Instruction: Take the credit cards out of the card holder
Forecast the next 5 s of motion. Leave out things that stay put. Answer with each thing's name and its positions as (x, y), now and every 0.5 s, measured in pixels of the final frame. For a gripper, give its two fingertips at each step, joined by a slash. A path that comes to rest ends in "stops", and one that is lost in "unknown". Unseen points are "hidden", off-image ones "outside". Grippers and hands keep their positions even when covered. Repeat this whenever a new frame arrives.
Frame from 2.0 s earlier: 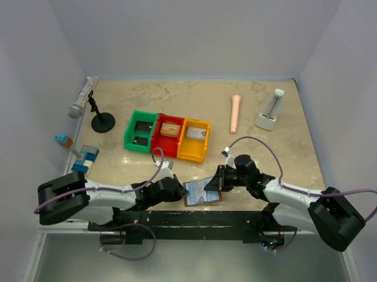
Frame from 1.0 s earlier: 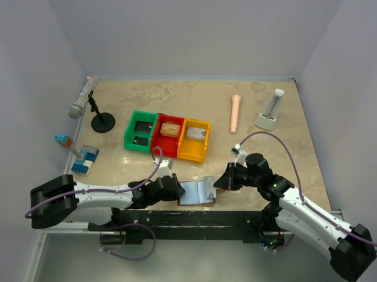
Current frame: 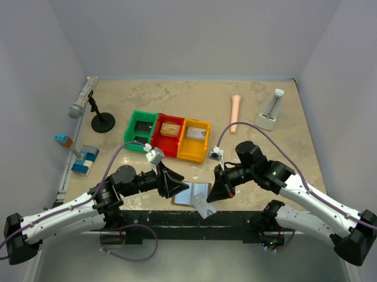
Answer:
silver credit card: (203, 206) (204, 206) (203, 204) (200, 188) (192, 168) (186, 159) (187, 159) (187, 158) (186, 156) stops
robot's left gripper: (184, 178)/(189, 185) (193, 192)/(193, 200) (196, 196)/(195, 203) (195, 197)/(195, 197) (180, 162)/(180, 162) (178, 160)/(178, 160) (179, 160)/(179, 160) (179, 160)/(179, 160) (179, 157)/(179, 157) stops
robot's right gripper: (207, 200)/(207, 200) (206, 201)/(206, 201) (206, 200)/(206, 200) (206, 202)/(206, 197) (203, 180)/(208, 174) (196, 171)/(200, 168) (193, 165)/(196, 164) (193, 163)/(194, 163) (193, 161)/(194, 160) (196, 156)/(196, 156) (196, 156)/(196, 156)

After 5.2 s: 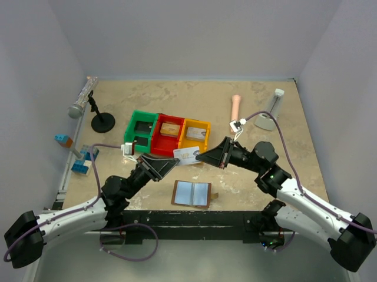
silver credit card: (187, 156) (208, 139) (201, 135) (195, 131) (195, 130) (195, 131) stops
robot's left gripper: (178, 158)/(178, 158) (160, 152)/(162, 152) (156, 164)/(161, 162) (155, 164)/(160, 163) (154, 165)/(159, 163) (154, 165)/(159, 163) (154, 165)/(159, 163) (154, 165)/(159, 163) (154, 165)/(160, 164) (155, 166)/(160, 164) (149, 164)/(158, 163)
robot's right gripper: (197, 157)/(197, 157) (215, 142)/(215, 142) (206, 135)/(206, 135) (198, 129)/(198, 129) (199, 130)/(199, 130) (199, 128)/(199, 128) (199, 129)/(199, 129) (199, 129)/(201, 131) (200, 128)/(204, 130) (204, 126)/(208, 128) (220, 147)/(225, 147)

